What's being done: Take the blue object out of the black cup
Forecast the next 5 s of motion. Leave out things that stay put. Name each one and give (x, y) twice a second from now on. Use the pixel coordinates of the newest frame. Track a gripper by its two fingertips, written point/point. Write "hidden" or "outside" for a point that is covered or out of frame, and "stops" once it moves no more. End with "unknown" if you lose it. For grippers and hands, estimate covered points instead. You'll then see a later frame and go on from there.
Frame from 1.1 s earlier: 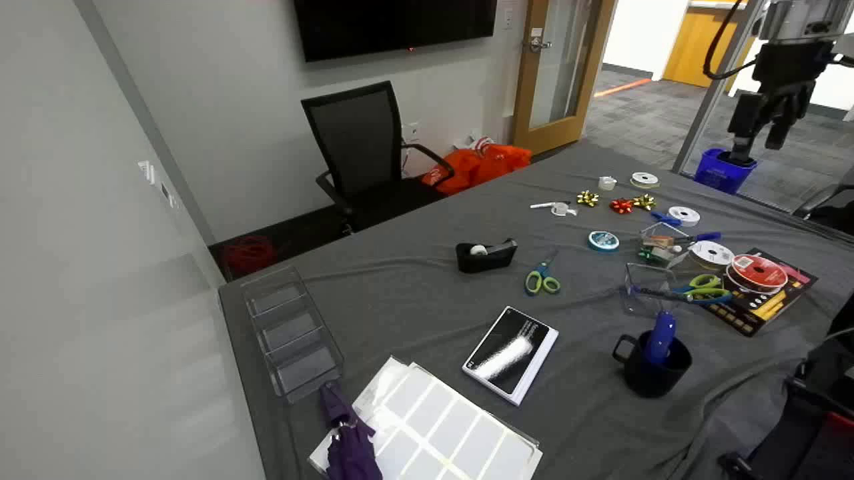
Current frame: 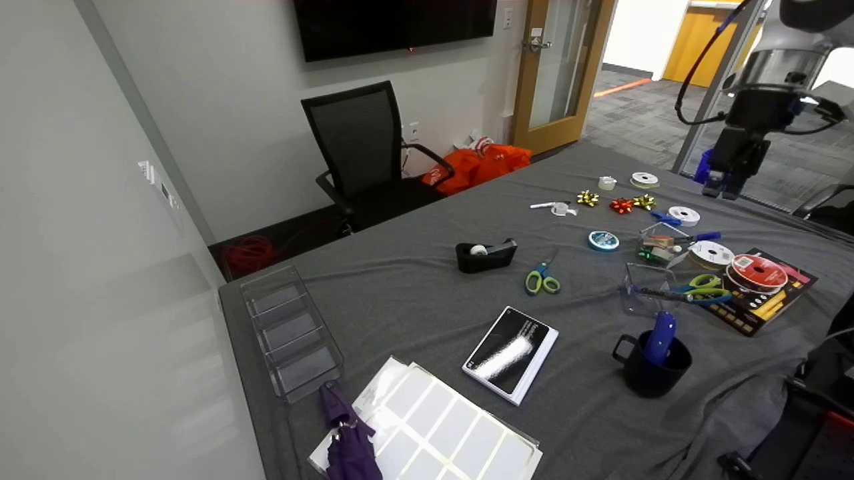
gripper: (728, 197)/(711, 196) (719, 234)/(713, 230) (718, 237)/(712, 233) (702, 267)/(694, 268) (687, 296)/(681, 297) (673, 310)/(668, 312) (671, 317)/(667, 318) (668, 322)/(667, 323) (668, 323)/(667, 323) (671, 323)/(671, 323) (679, 313)/(678, 313)

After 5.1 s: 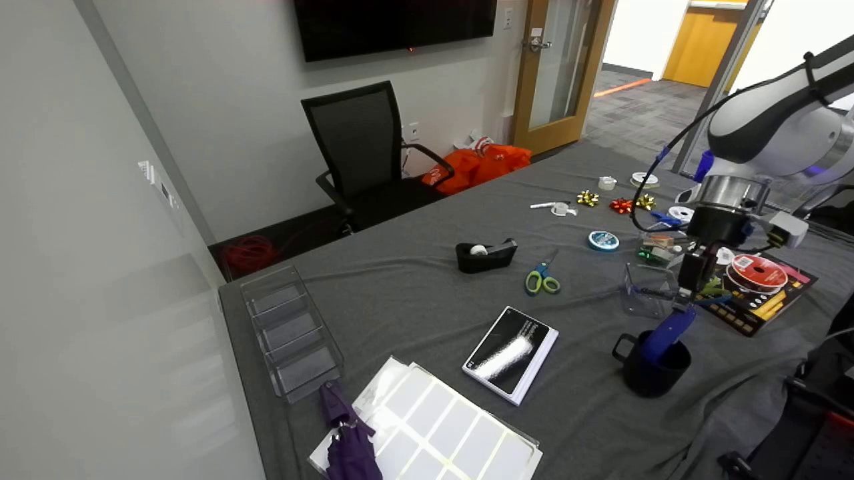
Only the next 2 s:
long blue plastic tool: (667, 333) (671, 302) (639, 246) (590, 246) (552, 252)
gripper: (681, 310)/(680, 310) (689, 276)/(688, 275) (662, 226)/(660, 222) (602, 207)/(598, 203) (566, 222)/(562, 219)

